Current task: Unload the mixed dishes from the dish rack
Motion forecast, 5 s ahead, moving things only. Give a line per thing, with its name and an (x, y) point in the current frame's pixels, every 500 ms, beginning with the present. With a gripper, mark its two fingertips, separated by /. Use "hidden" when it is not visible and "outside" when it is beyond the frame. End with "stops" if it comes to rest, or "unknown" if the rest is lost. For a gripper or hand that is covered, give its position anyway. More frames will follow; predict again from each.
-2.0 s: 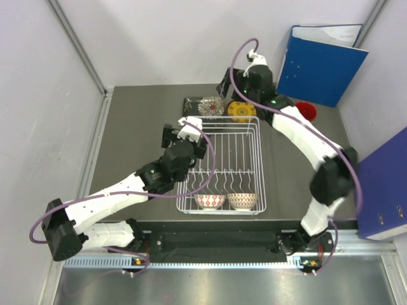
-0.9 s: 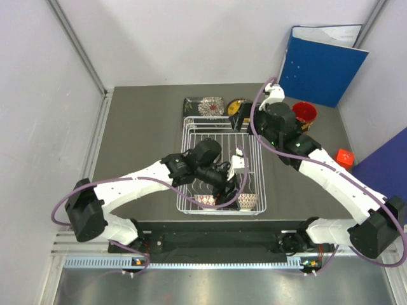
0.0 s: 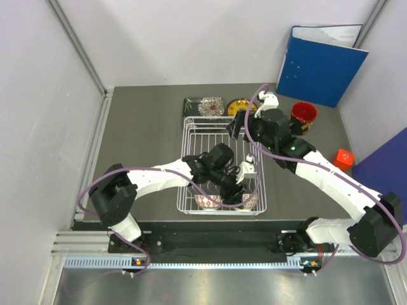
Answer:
brown patterned bowl: (242, 201) (242, 203) (243, 201) (243, 200) (243, 200) (241, 200) (238, 194) (238, 190) (244, 174) (242, 159) (240, 150)
red-diamond bowl with blue interior: (210, 202) (208, 210) (205, 209) (203, 208) (203, 208) (203, 208) (200, 199) (199, 196) stops
robot's left gripper: (243, 197)/(243, 208) (244, 206)/(244, 207) (245, 207)/(245, 207) (246, 205)/(246, 205) (246, 205)/(246, 205) (245, 204)/(245, 204) (241, 197)/(241, 197) (243, 193)/(243, 193) (250, 175)/(251, 175) (249, 163)/(249, 164) (247, 156)/(247, 157)
robot's right gripper: (228, 127)/(249, 126) (228, 127)/(249, 126) (228, 128)/(249, 128) (232, 126)/(254, 126) (243, 136)/(262, 137) (244, 143)/(245, 143) (245, 142)/(245, 142) (246, 141)/(246, 141) (246, 141)/(246, 141) (241, 143)/(250, 144) (240, 129)/(253, 131)

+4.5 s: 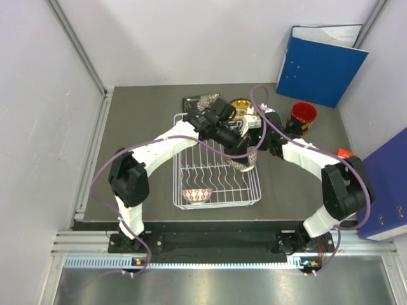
brown patterned bowl: (242, 159) (240, 150) (220, 132) (175, 108) (139, 106) (142, 121) stops
robot's left gripper: (249, 163)/(249, 164) (247, 157)/(247, 157) (244, 147)/(244, 148) (188, 94)/(188, 94) (145, 111)/(146, 111) (153, 124)/(153, 124) (143, 118)/(157, 117) (186, 104)/(201, 106) (200, 140)/(210, 148) (192, 165)/(201, 173) (196, 172)/(201, 178)
robot's right gripper: (241, 143)/(250, 144) (240, 130)/(253, 132) (251, 105)/(263, 110) (265, 112)/(276, 117) (264, 120)/(276, 125) (262, 124)/(274, 128) (261, 127)/(272, 131) (256, 131)/(267, 133) (252, 141)/(264, 143) (248, 149)/(257, 151) (249, 150)/(250, 150)

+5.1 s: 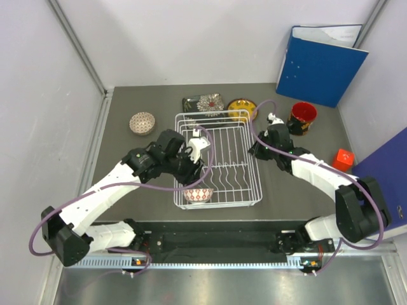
red-diamond bowl with blue interior: (198, 196) (200, 197) (202, 198) (202, 198) (202, 198) (202, 198) (202, 198) (201, 197) (201, 195) (204, 185) (208, 173)
robot's left gripper: (196, 176)/(200, 182) (195, 181)/(200, 189) (199, 185)/(203, 196) (203, 185)/(206, 195) (201, 191)/(204, 200) (208, 194)/(209, 198) (214, 197)/(215, 199) (213, 196)/(214, 199) (214, 193)/(215, 195) (217, 184)/(218, 186) (222, 166)/(222, 166)
robot's right gripper: (250, 151)/(251, 151) (255, 153)/(257, 153) (251, 150)/(262, 154) (250, 144)/(262, 147) (248, 146)/(260, 149) stops

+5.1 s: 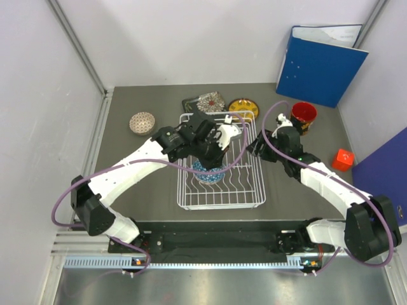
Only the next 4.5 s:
red-diamond bowl with blue interior: (209, 171) (209, 170) hidden hidden (188, 134) (165, 141) (141, 150) (138, 157) stops
robot's left gripper: (222, 167)/(222, 167) (212, 165)/(221, 179) (206, 177)/(212, 192) (210, 180)/(210, 181) (209, 157)/(210, 158) (149, 134)/(149, 134) (149, 151)/(150, 151) (147, 154)/(147, 154) (143, 155)/(150, 154) (144, 129)/(167, 125)
robot's right gripper: (247, 148)/(258, 151) (247, 149)/(258, 152) (247, 149)/(258, 152) (247, 149)/(257, 152) (247, 149)/(257, 152) (248, 146)/(258, 149) (249, 146)/(259, 149) (249, 146)/(260, 149) (249, 146)/(260, 149) (251, 130)/(264, 132)

